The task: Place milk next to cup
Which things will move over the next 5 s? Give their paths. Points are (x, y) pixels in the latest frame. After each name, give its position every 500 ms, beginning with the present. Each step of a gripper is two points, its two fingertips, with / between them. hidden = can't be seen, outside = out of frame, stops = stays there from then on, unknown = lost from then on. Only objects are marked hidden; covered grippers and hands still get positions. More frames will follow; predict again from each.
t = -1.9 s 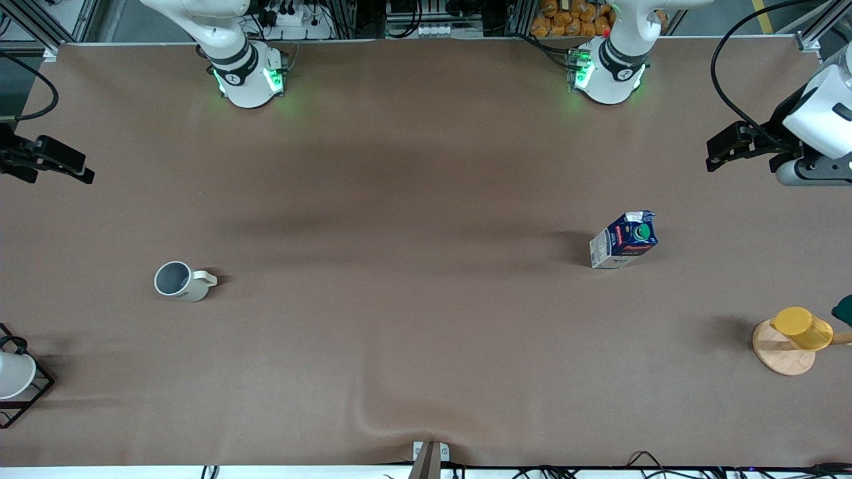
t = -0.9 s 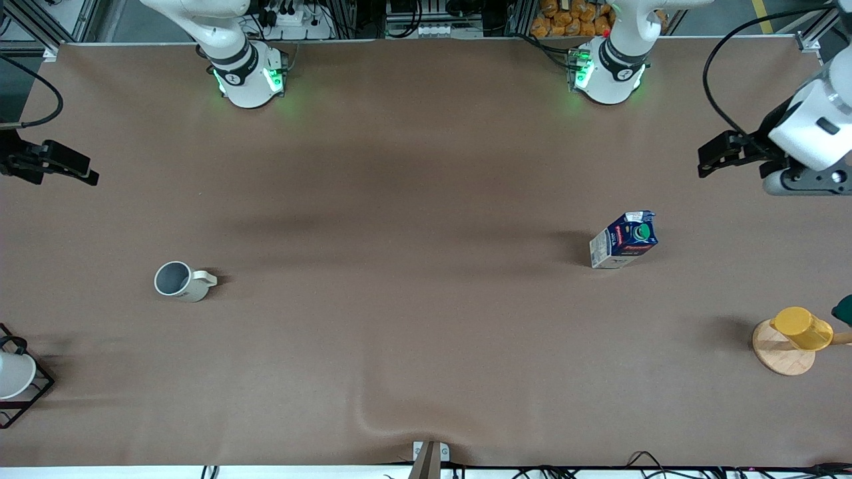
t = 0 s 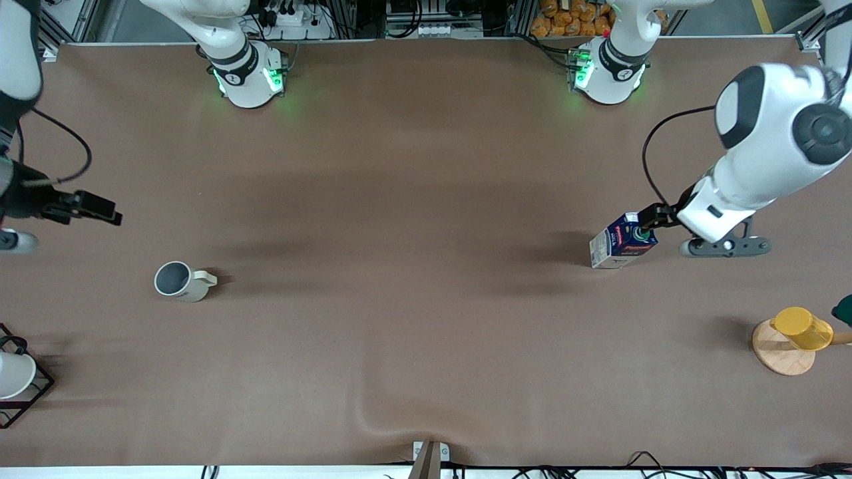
grey mug: (182, 281) (182, 281) (182, 281) (183, 282) (185, 282) (186, 284) (186, 294) (259, 286) (349, 273) (390, 265) hidden
blue and white milk carton: (623, 241) (623, 241) (623, 241) (624, 242) (623, 247) (646, 238) (664, 228) (666, 224) (666, 222) (652, 220) (622, 218)
robot's left gripper: (644, 230)/(689, 229) (629, 239)/(670, 238) (620, 238)/(660, 237) (623, 238)/(651, 238) (627, 240)/(645, 239) (650, 231)/(669, 231) (676, 214)/(697, 214) (672, 209)/(694, 209) (674, 208)/(696, 208) (665, 206)/(687, 207) (627, 203)/(649, 203)
robot's right gripper: (70, 218)/(117, 219) (112, 253)/(154, 254) (157, 282)/(194, 284) (171, 281)/(206, 283) (181, 280)/(208, 282) (196, 284)/(198, 284) (195, 290)/(197, 290) (258, 286)/(260, 286) (359, 261)/(361, 259) (394, 250)/(395, 248) (421, 251)/(423, 250)

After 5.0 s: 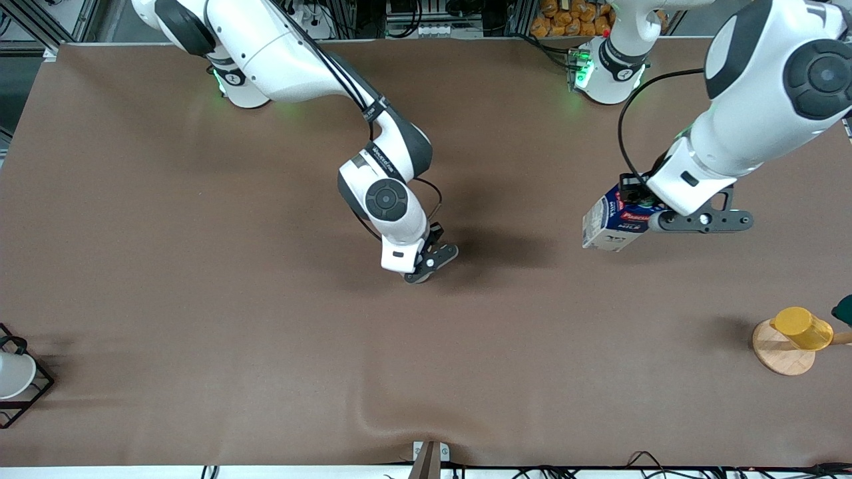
blue and white milk carton: (620, 218) (607, 217) (597, 212) (576, 208) (556, 205) (518, 199) (462, 206) (434, 208) (427, 212) (421, 216) (421, 216)
robot's left gripper: (626, 203)/(647, 203) (613, 203)/(634, 202) (602, 200)/(623, 198) (576, 194)/(597, 192) (561, 195)/(581, 193) (512, 185)/(531, 182) (455, 195)/(472, 194) (424, 196)/(441, 195) (419, 205)/(435, 204) (413, 209)/(430, 207) (401, 211)/(440, 208)
robot's right gripper: (422, 251)/(424, 250) (426, 261)/(447, 246) (358, 270)/(397, 250) (211, 274)/(260, 264) (116, 254)/(168, 246) (52, 225)/(108, 216) (16, 196)/(73, 189) (19, 177)/(75, 177) (30, 164)/(85, 166) stops

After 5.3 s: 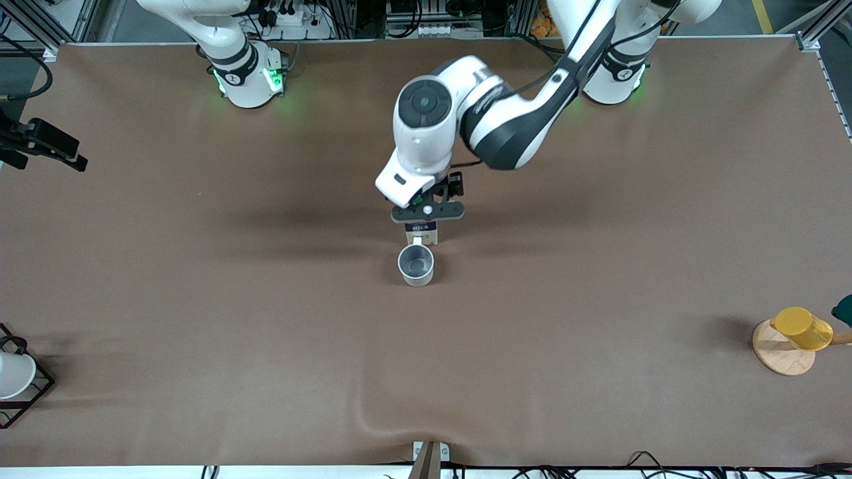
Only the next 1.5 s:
robot's left gripper: (402, 202)/(443, 200) (472, 207)/(520, 201) (590, 211)/(643, 205) (675, 209)/(731, 205)

